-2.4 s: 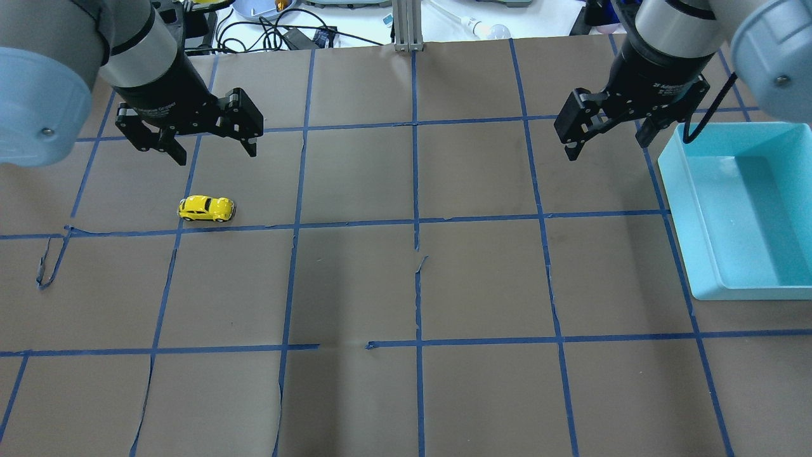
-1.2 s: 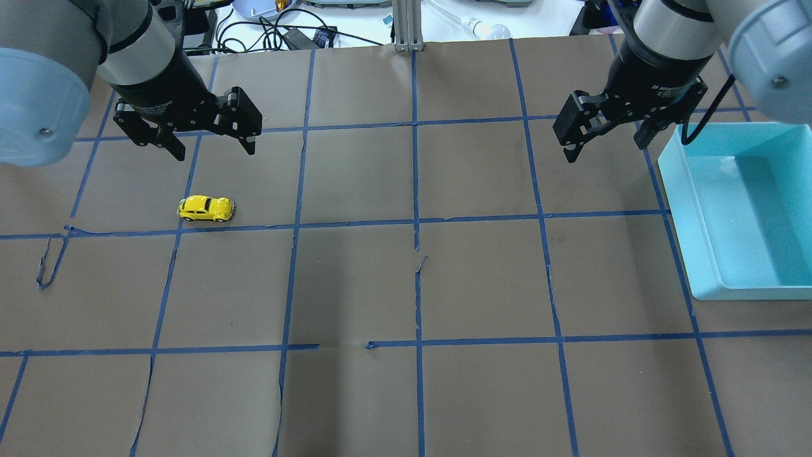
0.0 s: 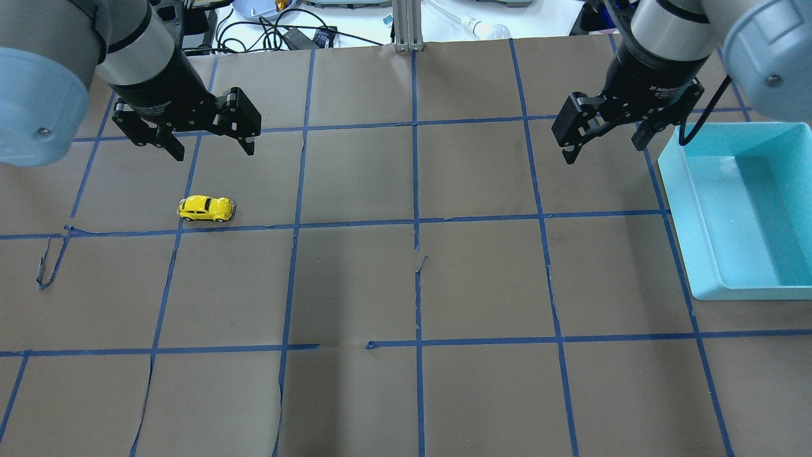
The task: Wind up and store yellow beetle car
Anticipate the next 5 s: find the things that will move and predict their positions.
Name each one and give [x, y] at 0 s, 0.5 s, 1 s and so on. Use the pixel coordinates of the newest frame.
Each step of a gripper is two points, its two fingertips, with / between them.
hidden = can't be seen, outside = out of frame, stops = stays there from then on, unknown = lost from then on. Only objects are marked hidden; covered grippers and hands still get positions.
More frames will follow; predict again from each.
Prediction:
robot's left gripper: [186, 156]/[250, 150] [186, 157]/[250, 150] [174, 148]/[236, 149] [139, 158]/[183, 179] [160, 176]/[173, 214] [180, 181]/[191, 222] [180, 183]/[192, 223] [174, 185]/[185, 225] [190, 173]/[182, 213] [201, 181]/[189, 218] [205, 187]/[196, 224]

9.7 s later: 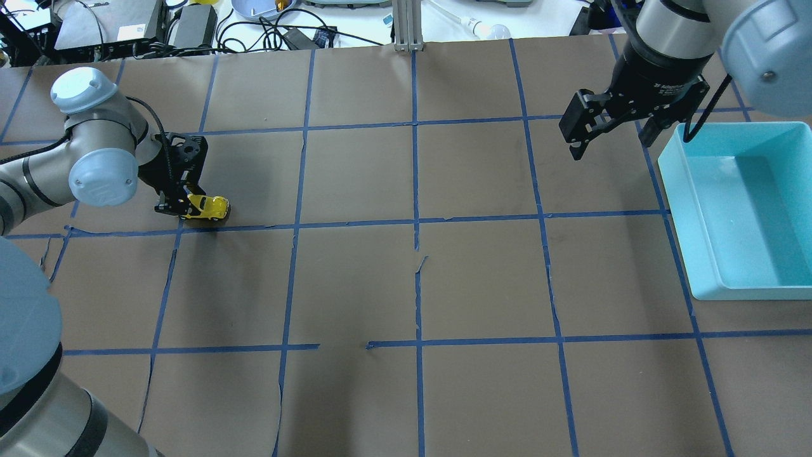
yellow beetle toy car: [202, 208] [197, 208] [186, 210] [175, 213] [167, 214] [160, 216] [156, 217] [179, 217] [254, 219] [371, 224] [495, 230]
robot's left gripper: [202, 197]/[198, 213] [199, 198]/[195, 214] [186, 201]/[181, 217] [173, 203]/[169, 219] [166, 204]/[161, 221] [160, 206]/[155, 222] [158, 207]/[153, 223] [155, 197]/[147, 224] [153, 188]/[141, 225] stops
robot's right gripper: [581, 152]/[646, 140] [581, 152]/[644, 140] [580, 152]/[643, 139] [580, 153]/[644, 140] [580, 153]/[643, 140] [580, 153]/[643, 139] [605, 152]/[670, 137] [610, 145]/[675, 132] [608, 133]/[675, 119] [592, 130]/[660, 122] [574, 135]/[641, 126]

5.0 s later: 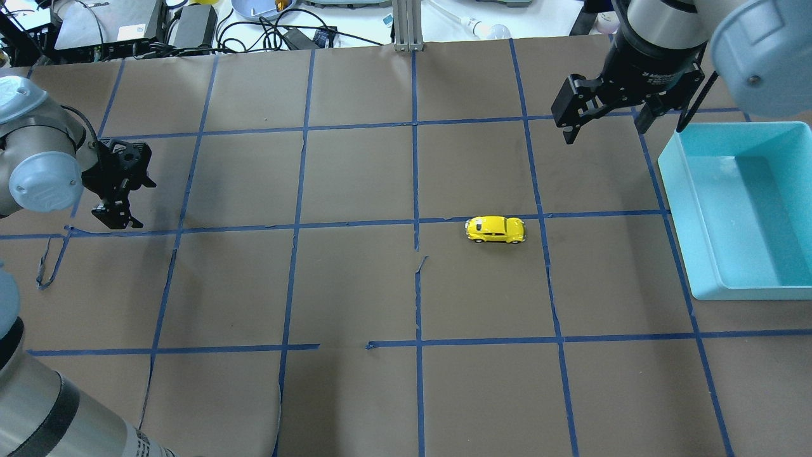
yellow beetle toy car: [495, 230] [542, 231] [548, 231] [548, 231] [548, 231] [548, 231] [548, 230] [549, 231] [551, 237] stops
robot's left gripper: [152, 188]/[141, 225] [151, 187]/[140, 224] [152, 172]/[162, 206] [209, 133]/[249, 154] [244, 127]/[298, 139] [200, 144]/[262, 150] [166, 139]/[228, 144] [160, 134]/[221, 140] stops
robot's right gripper: [575, 135]/[641, 126] [572, 140]/[638, 130] [575, 149]/[639, 136] [572, 190]/[615, 159] [566, 222]/[583, 179] [563, 223]/[562, 180] [557, 227]/[554, 186] [556, 230]/[553, 197] [558, 215]/[558, 212] [600, 173]/[600, 173] [607, 179]/[607, 178]

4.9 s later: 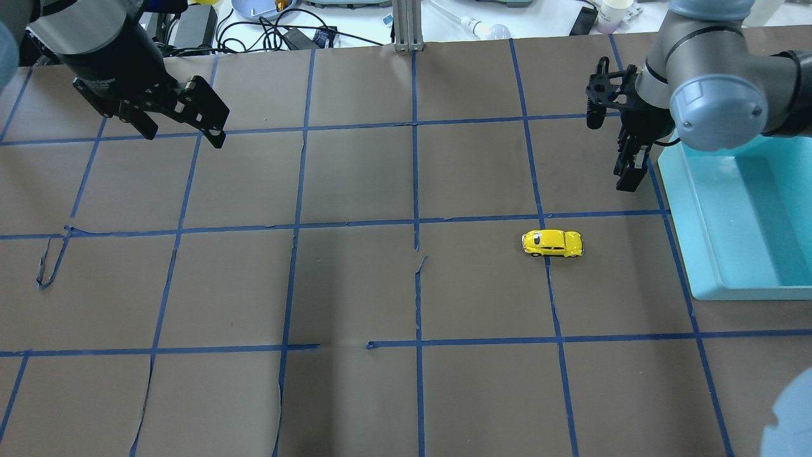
yellow beetle toy car: [552, 242] [552, 242] [552, 242] [552, 242] [555, 237] [582, 195] [658, 140] [733, 134] [756, 171] [755, 200] [745, 221]
robot's right gripper: [619, 171]/[619, 171] [570, 208]/[571, 189] [552, 251]/[555, 211] [557, 260]/[559, 222] [556, 254]/[557, 233] [578, 206]/[579, 185] [661, 143]/[661, 122] [762, 150]/[756, 128] [777, 192]/[770, 170] [762, 225]/[756, 205] [762, 231]/[754, 204]

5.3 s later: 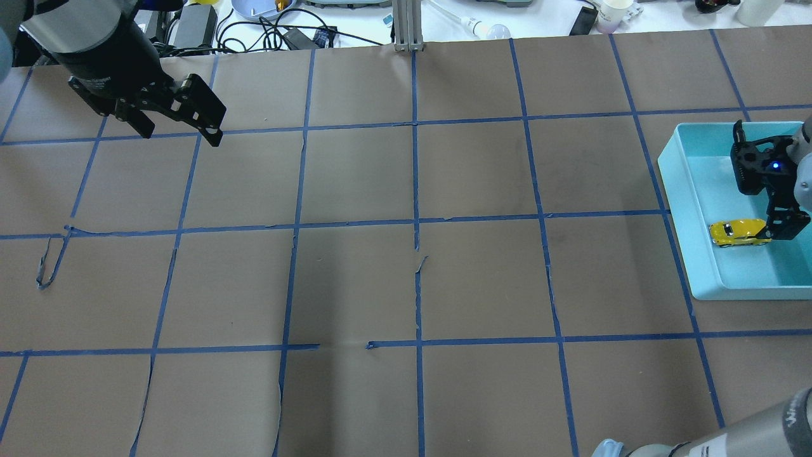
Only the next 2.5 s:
robot's right gripper: [770, 225]/[762, 182] [774, 197]/[795, 157] [739, 146]/[794, 130] [648, 127]/[718, 125] [594, 135]/[664, 139] [575, 138]/[645, 142]

